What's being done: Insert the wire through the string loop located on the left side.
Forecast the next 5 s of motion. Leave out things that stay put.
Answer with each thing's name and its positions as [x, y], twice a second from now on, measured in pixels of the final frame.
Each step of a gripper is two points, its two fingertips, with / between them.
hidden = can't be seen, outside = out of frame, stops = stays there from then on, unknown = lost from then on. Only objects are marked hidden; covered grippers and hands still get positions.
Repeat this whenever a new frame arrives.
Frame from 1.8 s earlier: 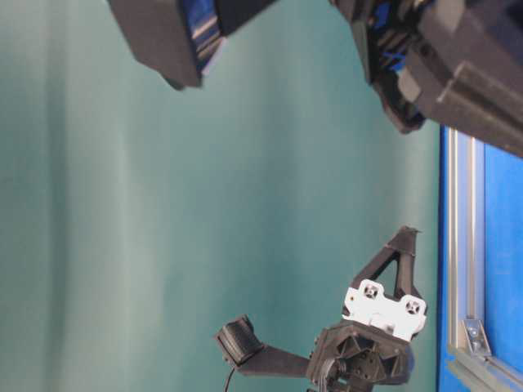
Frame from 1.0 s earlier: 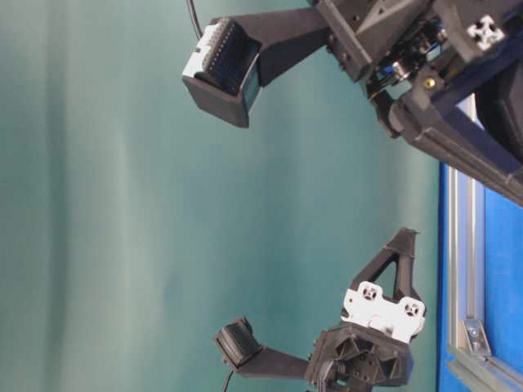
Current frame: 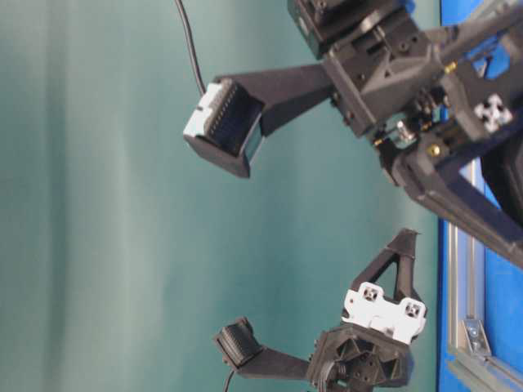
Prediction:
left gripper: [415, 232]/[409, 230] [417, 233]/[411, 232] [418, 234]/[412, 232] [418, 234]/[412, 232] [418, 234]/[412, 232] [418, 234]/[412, 232] [413, 235]/[407, 233] [410, 258]/[405, 256] [409, 284]/[403, 282] [416, 342]/[410, 340] [422, 389]/[416, 386]

